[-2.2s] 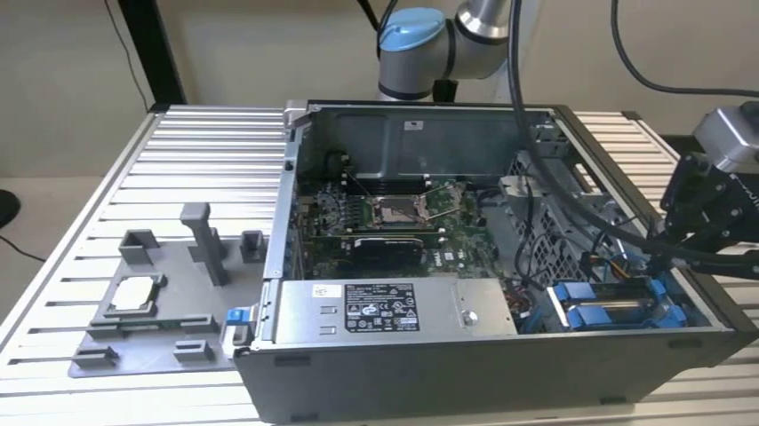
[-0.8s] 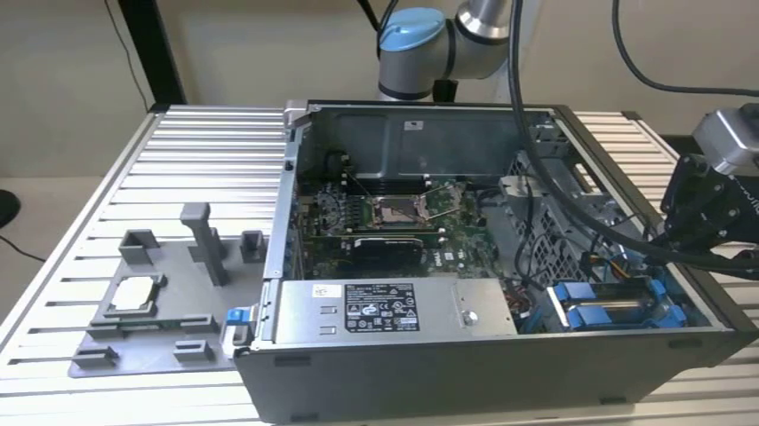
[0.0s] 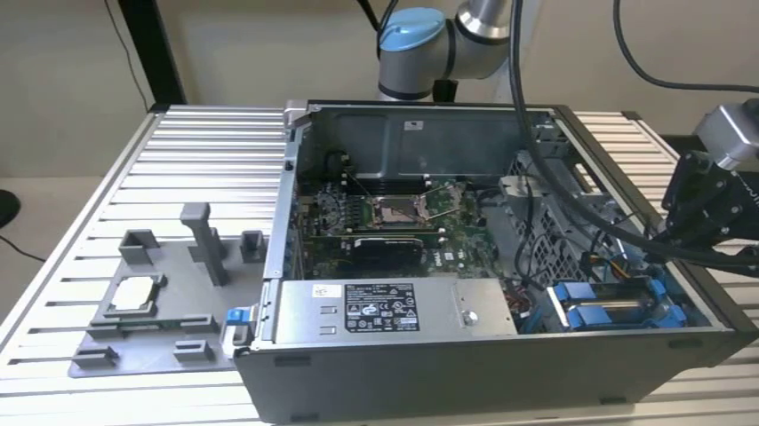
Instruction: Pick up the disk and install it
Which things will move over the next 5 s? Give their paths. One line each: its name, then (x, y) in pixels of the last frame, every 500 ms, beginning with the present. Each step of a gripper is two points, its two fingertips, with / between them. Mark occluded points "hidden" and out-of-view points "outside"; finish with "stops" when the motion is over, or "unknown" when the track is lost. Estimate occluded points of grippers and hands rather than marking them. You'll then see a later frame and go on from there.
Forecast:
gripper: (654, 252)/(654, 252) (648, 250)/(648, 250) (636, 250)/(636, 250) (624, 252)/(624, 252) (616, 259)/(616, 259) (618, 267)/(618, 267) stops

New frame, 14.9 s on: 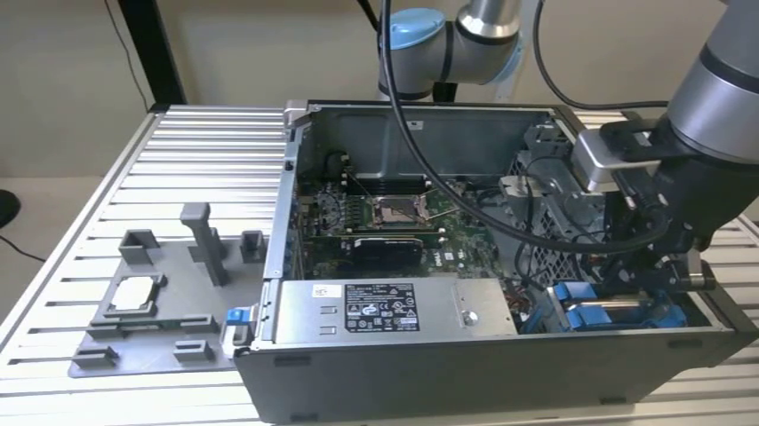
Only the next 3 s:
gripper: (614, 276)/(614, 276) (613, 278)/(613, 278) (613, 280)/(613, 280) (613, 282)/(613, 282) (613, 282)/(613, 282) (601, 241)/(639, 313) (611, 227)/(651, 300)

